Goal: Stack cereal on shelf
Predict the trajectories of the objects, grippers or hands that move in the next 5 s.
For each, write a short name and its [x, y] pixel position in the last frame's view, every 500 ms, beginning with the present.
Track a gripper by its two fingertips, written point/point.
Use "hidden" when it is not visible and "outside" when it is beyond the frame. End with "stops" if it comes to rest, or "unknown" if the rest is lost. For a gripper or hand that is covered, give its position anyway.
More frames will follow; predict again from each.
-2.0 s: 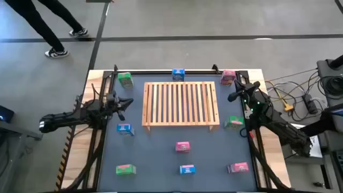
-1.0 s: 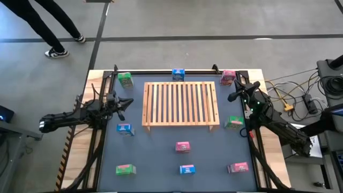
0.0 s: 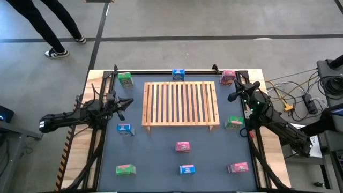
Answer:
robot's right gripper: [233, 81]/[233, 81] [233, 81]/[233, 81] [233, 81]/[233, 81] [233, 81]/[233, 81] [233, 81]/[233, 81] [236, 75]/[236, 75] [236, 72]/[240, 70] [225, 70]/[234, 67] [223, 65]/[234, 63] [220, 70]/[230, 67] [221, 71]/[232, 69]

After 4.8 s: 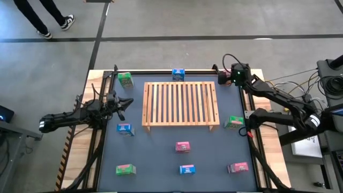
pink cereal box: [228, 78] [228, 78] [228, 78] [228, 78] [228, 78] [228, 78] [229, 78] [232, 74] [227, 73] [217, 76] [207, 79]
robot's right gripper: [221, 72]/[231, 69] [220, 72]/[230, 68] [221, 70]/[230, 63] [223, 76]/[229, 66] [225, 77]/[230, 68] [226, 78]/[231, 69] [227, 78]/[230, 72] [229, 74]/[231, 71] [226, 69]/[228, 65] [216, 74]/[218, 70] [210, 79]/[211, 75]

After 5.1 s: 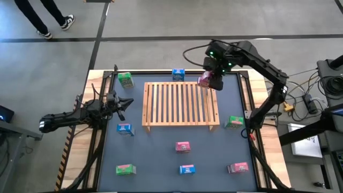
robot's right gripper: [209, 79]/[210, 75] [206, 82]/[207, 77] [206, 84]/[207, 79] [207, 83]/[208, 78] [207, 83]/[208, 78] [207, 84]/[208, 78] [205, 85]/[205, 78] [203, 86]/[203, 79] [205, 83]/[206, 75] [212, 79]/[213, 70] [216, 92]/[216, 81]

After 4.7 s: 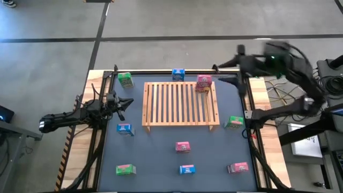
robot's left gripper: [133, 100]/[133, 100] [133, 100]/[133, 100] [133, 100]/[133, 100] [133, 100]/[133, 100] [132, 101]/[132, 101] [145, 101]/[145, 101] [163, 127]/[163, 128] [173, 135]/[172, 146] [178, 141]/[177, 153] stops
robot's right gripper: [215, 79]/[215, 69] [213, 100]/[213, 89] [208, 111]/[208, 100] [209, 119]/[208, 109] [213, 116]/[213, 106] [211, 115]/[212, 106] [211, 115]/[211, 106] [212, 122]/[211, 112] [213, 124]/[212, 115] stops

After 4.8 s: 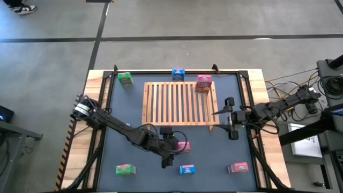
pink cereal box: [183, 147] [183, 147] [183, 147] [183, 145] [186, 137] [189, 129] [193, 123] stops
robot's left gripper: [179, 142]/[179, 153] [178, 143]/[179, 152] [178, 145]/[178, 150] [178, 142]/[178, 148] [177, 139]/[177, 145] [180, 123]/[181, 129] [188, 119]/[189, 125] stops
robot's right gripper: [213, 124]/[212, 115] [212, 125]/[211, 115] [212, 125]/[211, 115] [214, 124]/[213, 114] [214, 124]/[213, 114] [212, 125]/[211, 115] [209, 125]/[208, 116] [206, 126]/[206, 113] [204, 128]/[203, 113] [202, 128]/[202, 113] [200, 127]/[200, 115]

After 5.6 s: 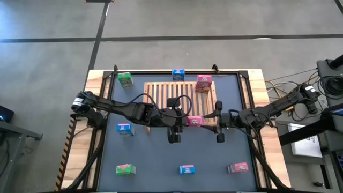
pink cereal box: [195, 122] [197, 119] [212, 107] [215, 106] [213, 104] [207, 103] [205, 101] [206, 100] stops
robot's left gripper: [190, 117]/[190, 124] [186, 114]/[186, 126] [182, 113]/[183, 125] [176, 109]/[177, 122] [170, 110]/[171, 122] [170, 109]/[171, 121] [167, 108]/[168, 120] [159, 106]/[160, 118] [164, 108]/[165, 120] stops
robot's right gripper: [200, 125]/[200, 118] [202, 121]/[203, 115] [215, 111]/[216, 105] [216, 109]/[217, 104] [212, 106]/[212, 100] [208, 105]/[208, 100] [208, 103]/[208, 98] [210, 101]/[210, 96] stops

